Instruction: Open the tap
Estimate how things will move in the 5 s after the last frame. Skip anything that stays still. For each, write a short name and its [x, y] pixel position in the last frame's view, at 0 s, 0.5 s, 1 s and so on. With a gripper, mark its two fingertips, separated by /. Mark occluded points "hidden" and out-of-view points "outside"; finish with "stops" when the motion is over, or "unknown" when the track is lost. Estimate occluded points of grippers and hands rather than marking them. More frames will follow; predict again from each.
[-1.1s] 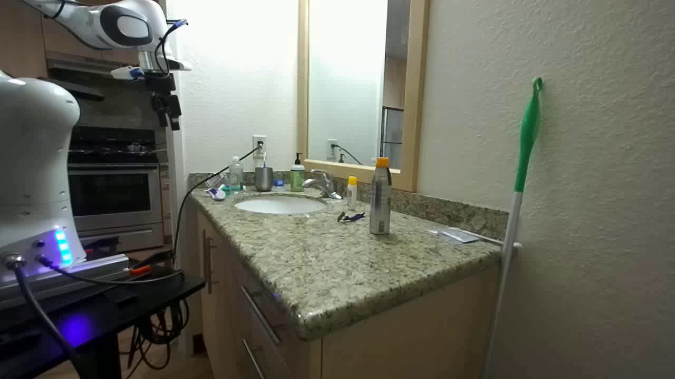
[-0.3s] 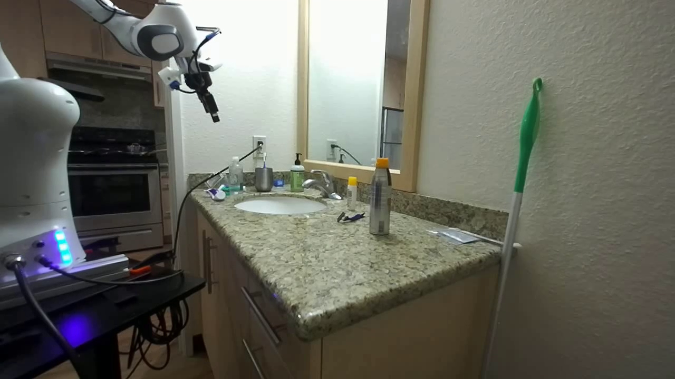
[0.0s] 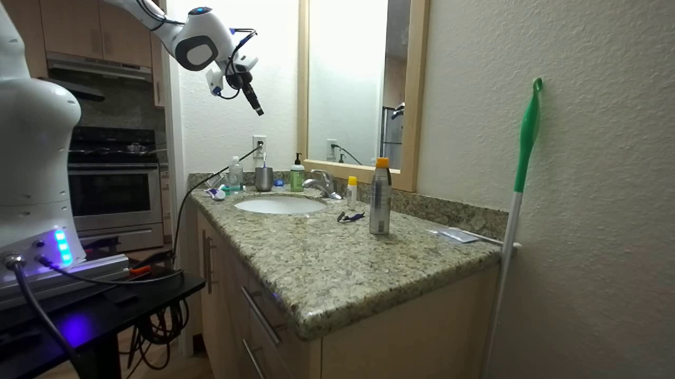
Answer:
gripper: [262, 114]/[256, 103] [267, 123]/[261, 115] [291, 136]/[281, 132] [307, 147]/[298, 145] [314, 160]/[305, 158] [304, 164]/[295, 163] [307, 166]/[298, 164] [310, 170]/[301, 166] [319, 175]/[309, 171] stops

